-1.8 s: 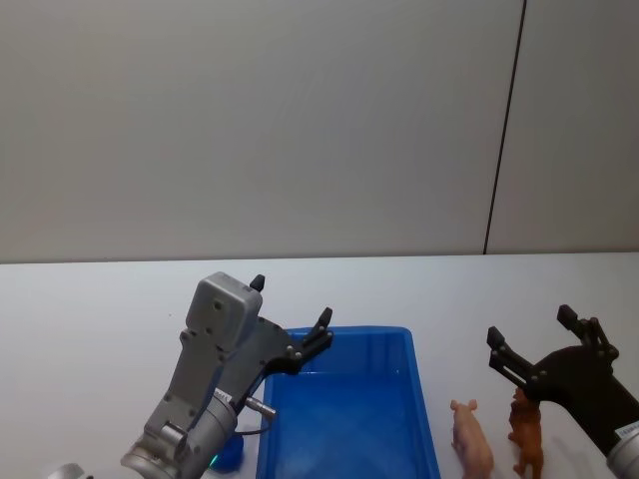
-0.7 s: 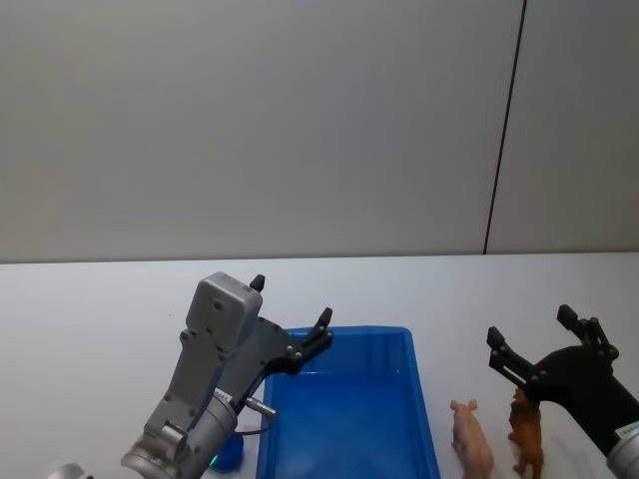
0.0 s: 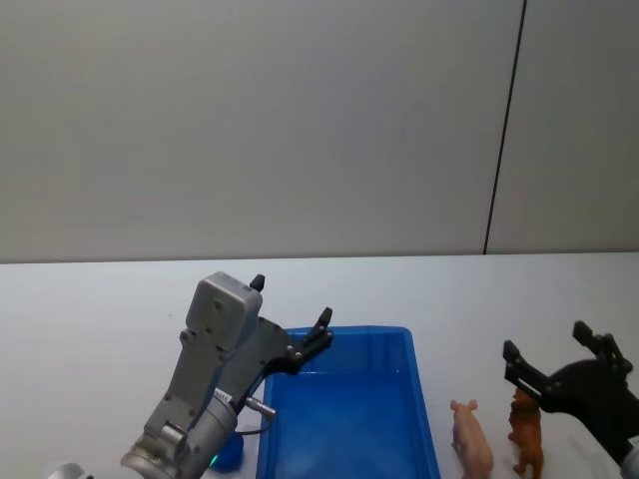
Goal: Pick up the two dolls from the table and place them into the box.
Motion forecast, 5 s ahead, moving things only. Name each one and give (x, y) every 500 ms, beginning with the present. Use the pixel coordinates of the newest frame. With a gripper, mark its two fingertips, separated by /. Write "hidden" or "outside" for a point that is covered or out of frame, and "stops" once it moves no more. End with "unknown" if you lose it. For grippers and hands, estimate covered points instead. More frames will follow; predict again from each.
brown toy lion: (526, 432) (526, 432) (526, 432) (526, 432) (527, 431) (529, 419) (502, 381) (436, 361) (351, 399) (309, 440) (307, 446)
robot's right gripper: (507, 349)/(573, 329) (533, 384)/(599, 368) (532, 420)/(596, 404) (511, 441)/(574, 423) (512, 452)/(557, 440) (527, 443)/(546, 438) (502, 405)/(520, 399) (442, 379)/(459, 369) (368, 383)/(392, 364) (353, 392)/(400, 357) (405, 389)/(461, 354)

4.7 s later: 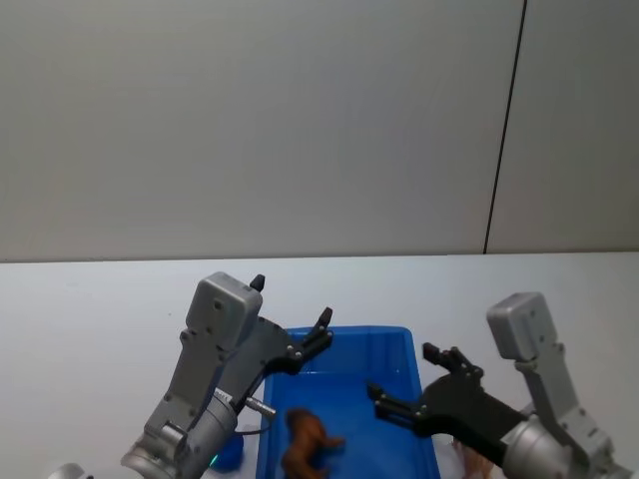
pink toy pig: (471, 440) (471, 440) (471, 440) (473, 439) (475, 438) (476, 428) (467, 401) (420, 369) (350, 410) (334, 404) (334, 404)
robot's right gripper: (370, 389)/(423, 353) (424, 395)/(481, 361) (453, 428)/(512, 397) (460, 459)/(520, 429) (459, 460)/(510, 436) (475, 449)/(498, 438) (466, 418)/(489, 407) (426, 370)/(448, 358) (380, 370)/(420, 347) (379, 371)/(434, 342) (427, 365)/(486, 342)

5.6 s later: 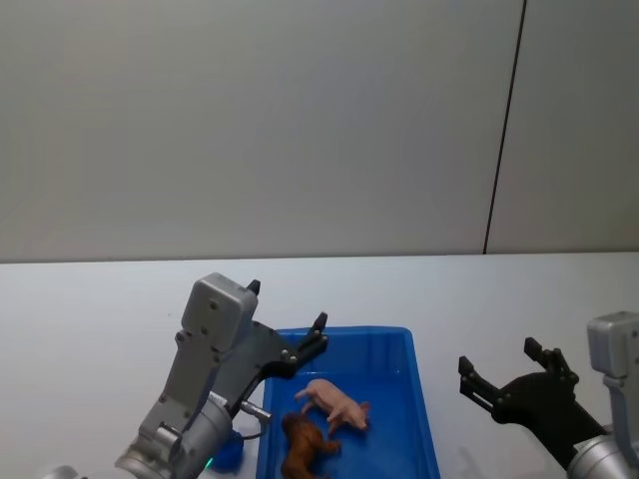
round blue toy: (223, 446) (223, 446) (223, 446) (223, 446) (223, 446) (225, 447) (233, 449) (233, 446) (215, 405) (280, 420) (344, 435)
robot's left gripper: (255, 283)/(320, 314) (225, 305)/(289, 332) (198, 339)/(261, 363) (184, 371)/(244, 395) (177, 394)/(236, 418) (201, 405)/(242, 425) (222, 422)/(237, 430) (224, 421)/(234, 427) (208, 384)/(214, 388) (212, 338)/(215, 340) (266, 302)/(276, 309)

